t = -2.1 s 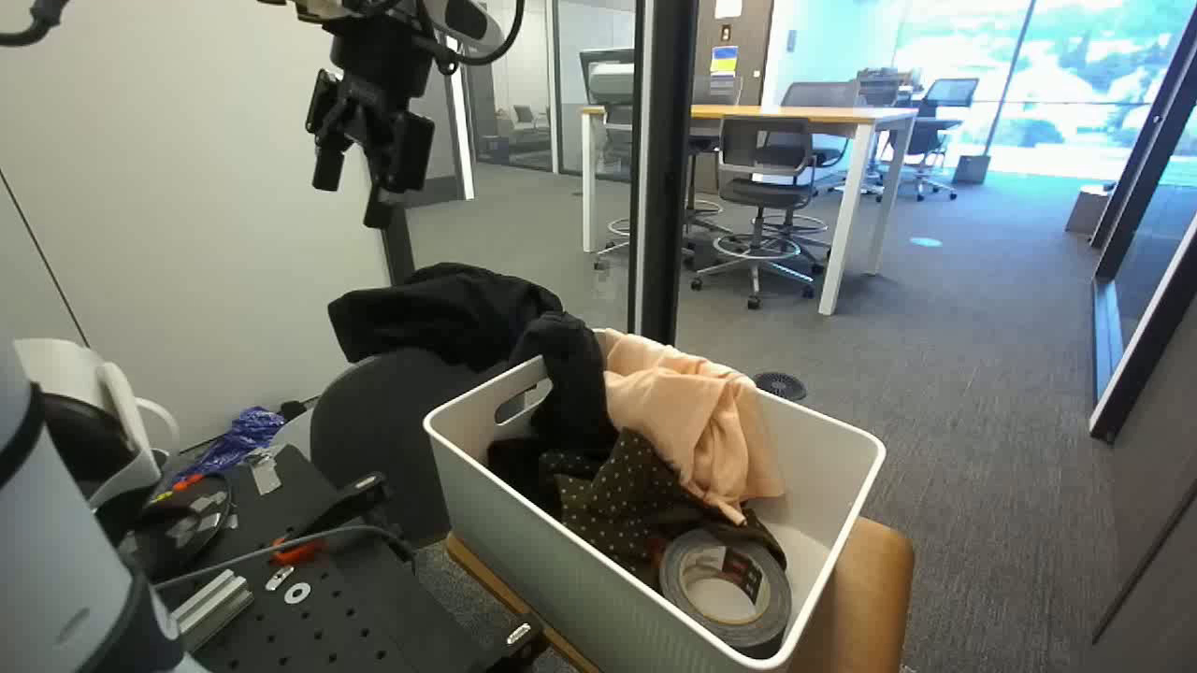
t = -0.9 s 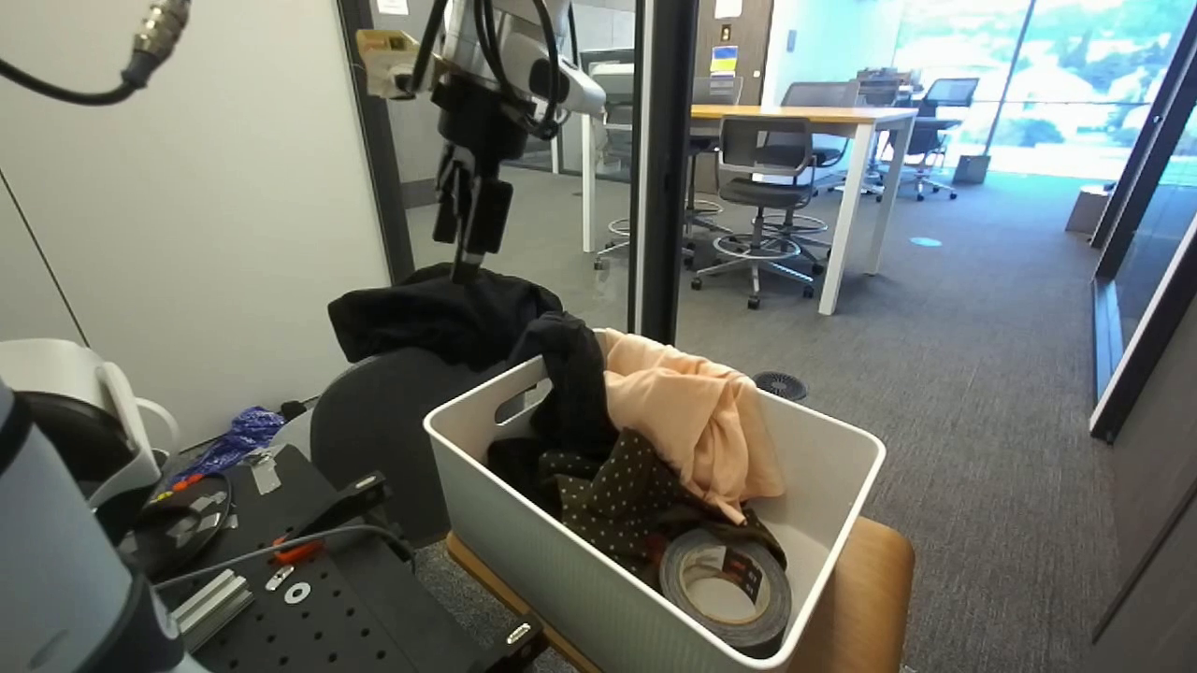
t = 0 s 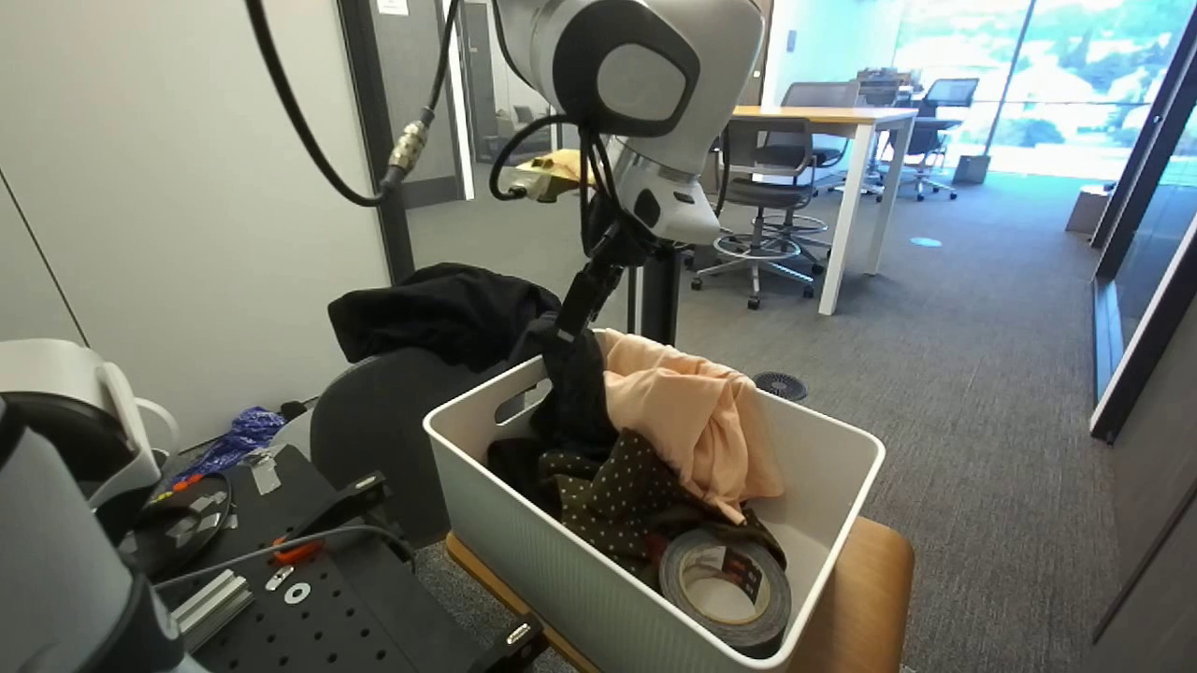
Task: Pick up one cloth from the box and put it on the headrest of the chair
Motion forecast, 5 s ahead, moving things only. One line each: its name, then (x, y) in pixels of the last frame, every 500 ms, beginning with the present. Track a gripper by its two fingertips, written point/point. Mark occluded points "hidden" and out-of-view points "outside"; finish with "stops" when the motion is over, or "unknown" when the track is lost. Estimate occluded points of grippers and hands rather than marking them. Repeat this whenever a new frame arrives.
black cloth: (569, 383) (569, 383) (569, 383) (569, 383) (569, 383) (569, 383) (568, 385) (567, 388) (566, 388) (565, 387) (551, 362)
gripper: (561, 353)/(585, 320) (570, 353)/(611, 331) (546, 360)/(588, 344) (528, 362)/(569, 350) (528, 367)/(570, 355) (528, 371)/(568, 358) (531, 374)/(564, 361) (540, 375)/(551, 371) (543, 375)/(546, 374) (543, 369)/(546, 367) (515, 319)/(516, 316)

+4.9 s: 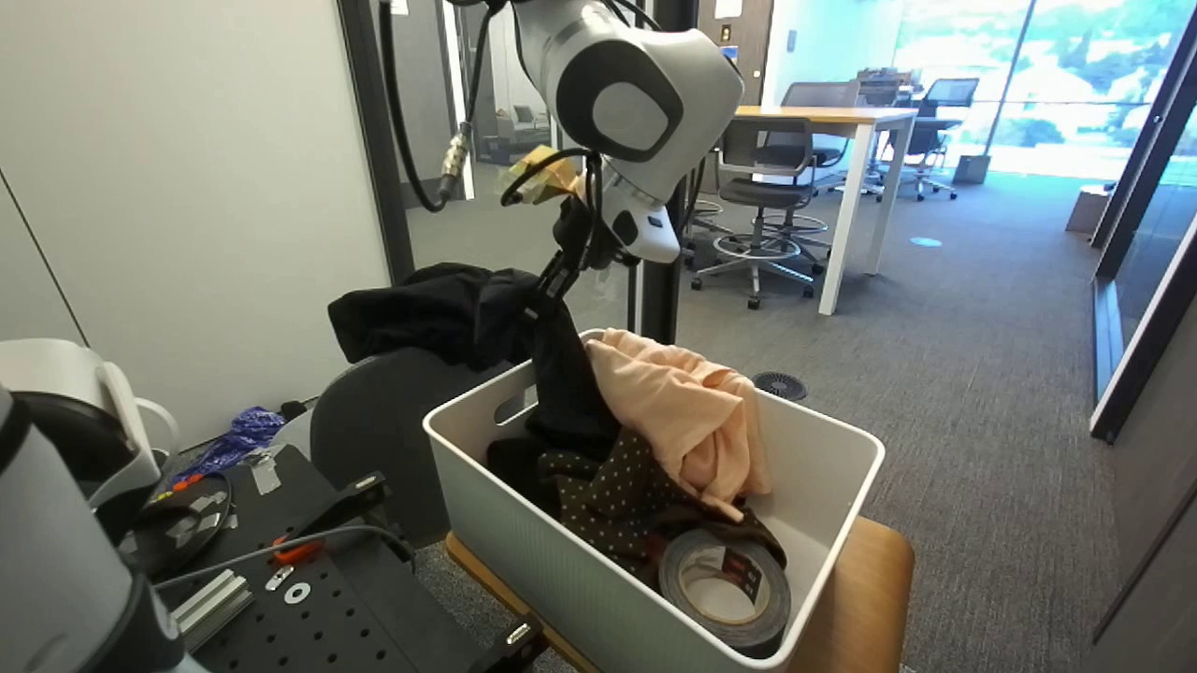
black cloth: (556, 366) (520, 333) (458, 275) (441, 275) (441, 301) (428, 313) stops
gripper: (521, 327)/(522, 325) (469, 254)/(469, 252) (405, 198)/(404, 196) (410, 202)/(407, 200) (415, 245)/(412, 243) (369, 262)/(367, 261) (387, 276)/(385, 276) (413, 277)/(412, 277) (410, 273)/(407, 275) (414, 252)/(402, 262) (431, 215)/(413, 233)

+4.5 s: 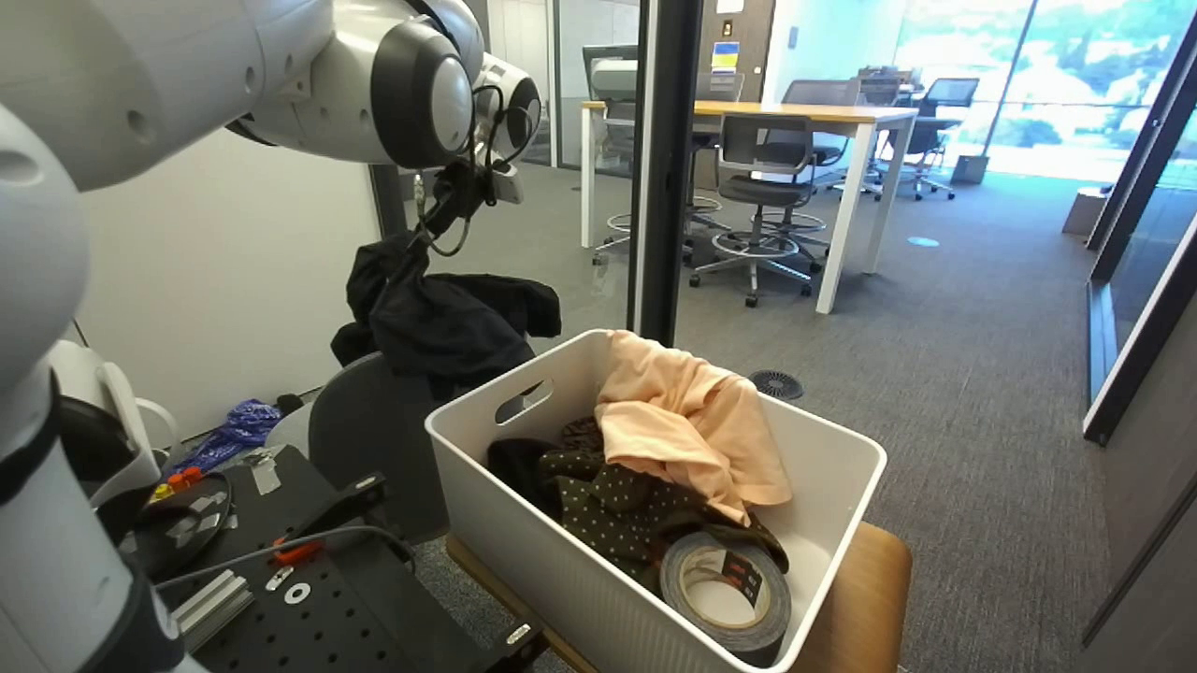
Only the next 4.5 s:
gripper: (414, 254)/(402, 264) (429, 218)/(411, 235) (488, 143)/(457, 163) (512, 53)/(472, 72) (488, 14)/(448, 33) (437, 7)/(401, 32) (400, 34)/(370, 60) (309, 84)/(300, 103) (143, 170)/(194, 185) (134, 147)/(146, 167)

